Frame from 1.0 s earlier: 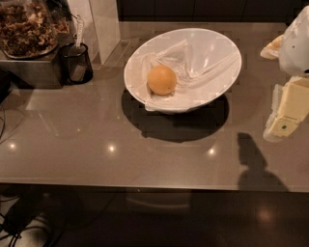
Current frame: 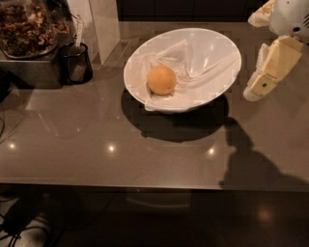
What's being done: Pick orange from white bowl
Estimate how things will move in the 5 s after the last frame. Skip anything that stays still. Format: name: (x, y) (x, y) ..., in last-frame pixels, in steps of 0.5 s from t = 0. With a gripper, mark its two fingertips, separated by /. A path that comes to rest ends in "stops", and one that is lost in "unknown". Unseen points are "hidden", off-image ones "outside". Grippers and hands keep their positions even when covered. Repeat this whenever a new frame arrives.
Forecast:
robot gripper: (249, 96)/(251, 21) (230, 91)/(229, 21) (211, 87)/(208, 22) (206, 88)/(203, 24) (196, 90)/(192, 30) (187, 89)/(184, 38) (182, 83)/(180, 49) (177, 83)/(175, 52) (170, 86)/(169, 54) (164, 87)/(162, 53) (158, 88)/(156, 52)

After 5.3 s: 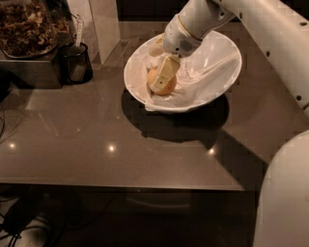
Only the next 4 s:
orange: (162, 80) (162, 80) (162, 80) (162, 80) (161, 81) (161, 82) (172, 77) (189, 69) (208, 65)
robot gripper: (154, 89)/(152, 52) (159, 93)/(155, 56) (164, 96)/(159, 60) (166, 98)/(162, 63) (163, 96)/(162, 67) (162, 95)/(163, 68) (173, 90)/(173, 63) (189, 83)/(189, 56) (208, 81)/(207, 51)

